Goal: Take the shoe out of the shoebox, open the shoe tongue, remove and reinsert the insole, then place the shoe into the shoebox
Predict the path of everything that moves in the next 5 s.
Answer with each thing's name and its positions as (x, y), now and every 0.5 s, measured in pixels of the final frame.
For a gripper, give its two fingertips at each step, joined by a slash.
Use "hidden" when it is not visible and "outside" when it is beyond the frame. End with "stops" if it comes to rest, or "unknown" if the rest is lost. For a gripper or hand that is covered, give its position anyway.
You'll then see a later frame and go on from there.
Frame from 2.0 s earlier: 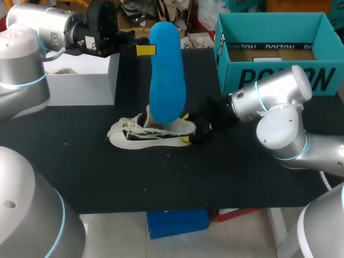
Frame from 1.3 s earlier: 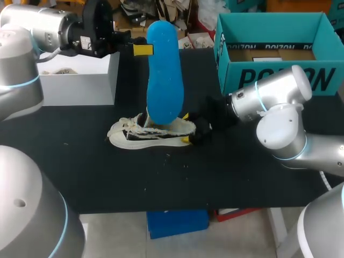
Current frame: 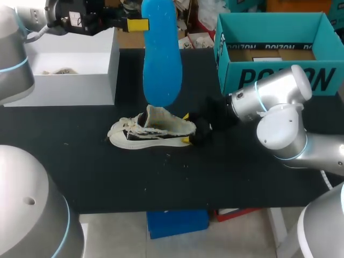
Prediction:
robot's right gripper: (181, 141)/(181, 125) (190, 144)/(190, 122) (190, 139)/(189, 118) (187, 137)/(185, 116) (184, 138)/(183, 117) (182, 139)/(181, 118) (181, 137)/(180, 116) (184, 137)/(182, 115) (185, 139)/(183, 118) (186, 143)/(185, 122) (189, 142)/(188, 122)

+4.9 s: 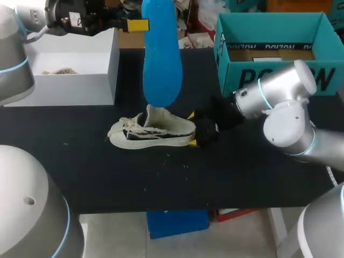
black and white canvas shoe: (153, 131) (153, 131) (153, 131) (153, 131) (153, 130) (157, 124) (163, 114) (170, 104) (173, 106) (176, 108) (179, 111)
robot's right gripper: (188, 144)/(187, 123) (188, 129)/(187, 109) (178, 125)/(176, 105) (168, 125)/(167, 106) (163, 124)/(162, 110) (162, 117)/(162, 116) (164, 115)/(164, 115) (178, 95)/(178, 95) (182, 100)/(182, 100) (186, 101)/(186, 101) (184, 113)/(184, 113)

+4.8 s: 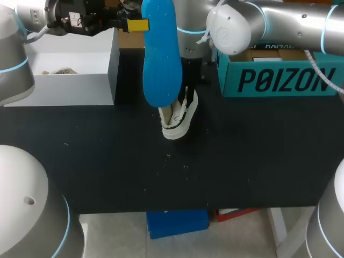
blue and white insole: (162, 52) (162, 52) (162, 52) (162, 52) (162, 52) (162, 52) (162, 52) (162, 52) (165, 60) (165, 74) (163, 91)
robot's left gripper: (149, 24)/(148, 24) (149, 24)/(148, 24) (149, 24)/(148, 24) (149, 24)/(148, 24) (149, 24)/(148, 24) (149, 24)/(148, 24) (149, 24)/(148, 24) (149, 24)/(148, 24) (149, 24)/(149, 24) (153, 70)/(153, 71) (151, 76)/(150, 77)
robot's right gripper: (184, 107)/(185, 107) (186, 117)/(187, 117) (188, 120)/(189, 120) (181, 118)/(189, 120) (180, 99)/(203, 109) (186, 99)/(206, 113) (188, 87)/(203, 103) (193, 79)/(203, 97) (196, 76)/(203, 95) stops

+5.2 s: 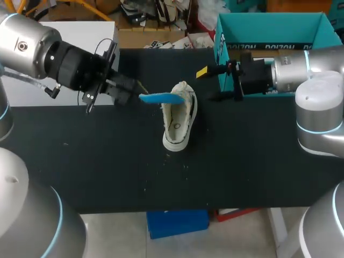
blue and white insole: (162, 98) (148, 129) (142, 149) (146, 149) (153, 141) (165, 120) (171, 108) stops
robot's left gripper: (151, 94)/(150, 95) (132, 147)/(132, 148) (128, 173)/(128, 173) (133, 183)/(133, 183) (146, 167)/(146, 167) (158, 144)/(158, 144) (165, 128)/(165, 128) stops
robot's right gripper: (196, 77)/(203, 95) (196, 77)/(203, 95) (196, 77)/(203, 95) (196, 77)/(203, 95) (196, 77)/(203, 95) (196, 77)/(203, 95) (196, 77)/(203, 95) (190, 84)/(197, 100) (180, 89)/(187, 105) (175, 96)/(179, 106) (173, 100)/(175, 105)

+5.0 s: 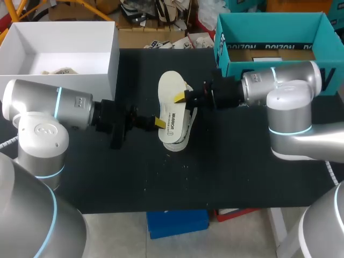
robot's left gripper: (165, 127)/(164, 127) (164, 127)/(162, 129) (165, 117)/(146, 126) (172, 120)/(146, 124) (187, 117)/(157, 122) (186, 120)/(155, 121) (183, 112)/(153, 114) (179, 88)/(150, 90) (181, 74)/(153, 76) (183, 68)/(156, 71) (185, 78)/(158, 80)

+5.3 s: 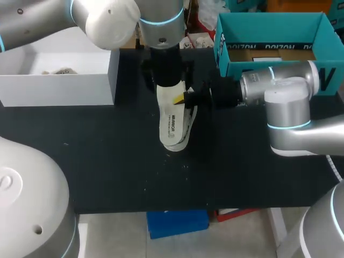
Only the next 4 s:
robot's left gripper: (187, 88)/(158, 91) (186, 108)/(155, 111) (189, 117)/(158, 120) (174, 114)/(147, 119) (162, 114)/(144, 122) (157, 111)/(146, 128) (154, 113)/(148, 130) (151, 108)/(151, 127) (159, 101)/(161, 116)

